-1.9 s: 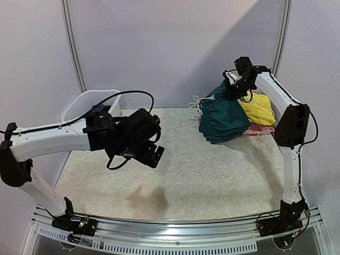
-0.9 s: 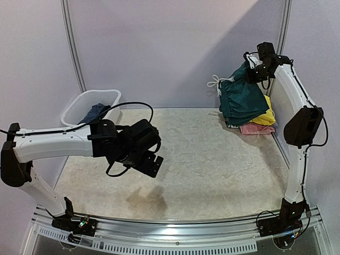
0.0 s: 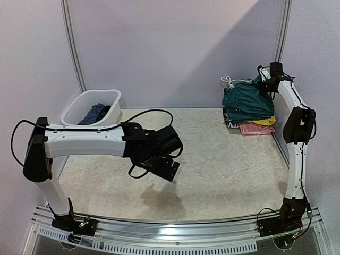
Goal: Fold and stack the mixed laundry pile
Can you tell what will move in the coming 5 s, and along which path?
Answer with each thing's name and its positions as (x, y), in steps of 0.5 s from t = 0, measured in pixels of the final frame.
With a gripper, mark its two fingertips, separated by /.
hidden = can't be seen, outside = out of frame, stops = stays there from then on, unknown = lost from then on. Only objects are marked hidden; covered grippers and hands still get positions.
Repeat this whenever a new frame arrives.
robot's left gripper: (151, 164)/(173, 174) (159, 163)/(180, 173) (154, 164)/(176, 174) (146, 166)/(168, 174) (150, 166)/(172, 175) (154, 165)/(175, 173) (144, 161)/(165, 170) (121, 162)/(143, 169) (123, 167)/(145, 173) (140, 161)/(162, 168) (126, 152)/(149, 159)
robot's right gripper: (261, 87)/(261, 87) (260, 90)/(267, 88) (262, 82)/(277, 84) (262, 69)/(272, 74) (257, 80)/(265, 84) (255, 91)/(264, 97) (254, 86)/(264, 93) (244, 73)/(256, 79) (241, 91)/(250, 93) (237, 95)/(248, 96) (237, 80)/(252, 82)

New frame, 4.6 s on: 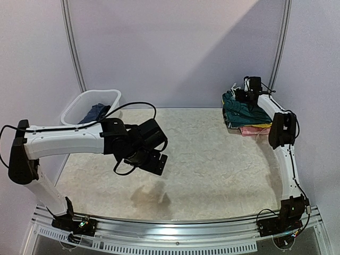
navy printed tank top: (95, 116) (95, 116) (95, 116) (95, 116) (95, 116) (95, 116) (95, 116) (95, 116) (96, 116) (97, 109) (98, 98)
robot's left gripper: (140, 159)/(163, 167) (119, 149)/(142, 156) (93, 138)/(116, 145) (92, 116)/(116, 119) (88, 93)/(110, 91) (87, 90)/(104, 86) (89, 107)/(103, 103) (91, 120)/(102, 115) (98, 124)/(104, 120) (103, 120)/(103, 120) (99, 96)/(100, 95)
robot's right gripper: (236, 94)/(249, 96) (239, 71)/(254, 75) (232, 78)/(249, 84) (240, 108)/(257, 117) (236, 119)/(253, 127) (235, 124)/(252, 131) (230, 125)/(247, 133) (226, 126)/(243, 134) (224, 127)/(241, 135) stops

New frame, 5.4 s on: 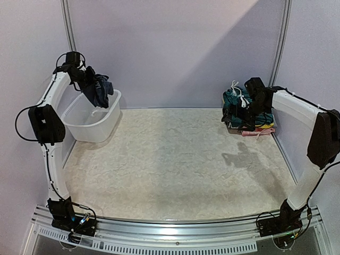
navy printed tank top: (98, 90) (120, 76) (157, 151) (156, 155) (156, 156) (156, 156) (152, 142) (121, 130) (143, 154) (151, 161) (152, 161)
robot's left gripper: (97, 80)/(97, 79) (118, 65)/(118, 65) (140, 117)/(161, 116) (150, 159)/(164, 165) (152, 176)/(163, 183) (159, 164)/(159, 164) (126, 89)/(126, 89) (105, 35)/(105, 35) (188, 106)/(188, 106) (199, 119)/(199, 119) (202, 118)/(202, 118)
robot's right gripper: (222, 120)/(239, 129) (225, 117)/(241, 125) (228, 130)/(244, 138) (231, 137)/(247, 144) (231, 140)/(247, 148) (232, 140)/(247, 147) (232, 125)/(247, 133) (231, 116)/(246, 125) (235, 122)/(249, 130) (229, 134)/(238, 139) (203, 130)/(214, 132)

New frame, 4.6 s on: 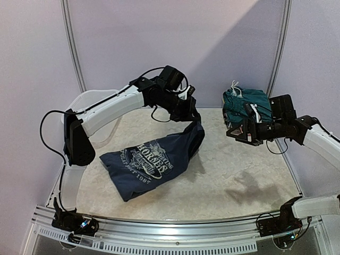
navy printed tank top: (152, 161) (152, 161) (152, 161) (153, 161) (160, 155) (174, 147) (197, 131) (199, 132) (199, 134) (202, 150) (206, 173)
robot's left gripper: (200, 119)/(200, 119) (202, 118)/(202, 118) (203, 120)/(203, 120) (185, 130)/(197, 127) (129, 153)/(150, 157) (124, 183)/(144, 193) (150, 171)/(172, 182) (174, 161)/(195, 173) (180, 157)/(180, 157) (153, 128)/(153, 128) (187, 162)/(188, 162)
robot's right gripper: (227, 134)/(236, 139) (202, 130)/(213, 132) (200, 131)/(205, 131) (201, 127)/(201, 127) (206, 107)/(206, 107) (209, 101)/(209, 101) (216, 73)/(216, 73) (219, 74)/(220, 74) (226, 76)/(227, 76) (251, 70)/(252, 70) (262, 127)/(263, 127)

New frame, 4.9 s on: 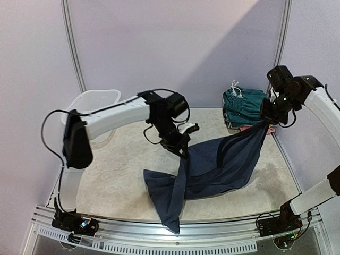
navy printed tank top: (207, 172) (201, 180) (200, 181) (200, 181) (200, 181) (201, 181) (202, 180) (203, 178) (205, 176) (209, 172) (210, 171)
robot's left gripper: (186, 157)/(186, 157) (179, 162)/(190, 165) (157, 164)/(173, 175) (161, 189)/(175, 200) (159, 192)/(173, 202) (158, 195)/(171, 204) (158, 198)/(173, 209) (165, 208)/(170, 211) (155, 194)/(156, 194) (138, 169)/(151, 178) (148, 191)/(157, 199)
robot's right gripper: (263, 121)/(263, 121) (249, 134)/(261, 140) (227, 149)/(236, 155) (216, 163)/(224, 167) (215, 170)/(221, 174) (217, 172)/(217, 172) (217, 160)/(217, 160) (219, 158)/(220, 158) (235, 151)/(235, 151) (247, 149)/(247, 149) (246, 148)/(246, 148)

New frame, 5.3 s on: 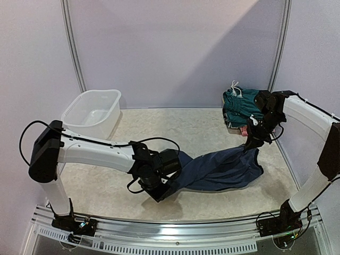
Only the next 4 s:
navy printed tank top: (210, 171) (210, 171) (213, 169) (206, 158) (192, 136) (190, 122) (195, 129) (198, 159) (201, 163)
robot's left gripper: (156, 192)/(164, 199) (158, 197)/(162, 201) (157, 195)/(157, 195) (148, 148)/(148, 148) (125, 100)/(125, 100) (75, 77)/(75, 77) (103, 81)/(104, 80) (111, 142)/(126, 132) (124, 154)/(139, 149)
robot's right gripper: (246, 149)/(246, 149) (246, 150)/(246, 150) (246, 145)/(246, 145) (246, 115)/(246, 115) (253, 81)/(253, 81) (287, 48)/(287, 48) (252, 47)/(252, 47) (222, 121)/(237, 127) (229, 137)/(243, 141)

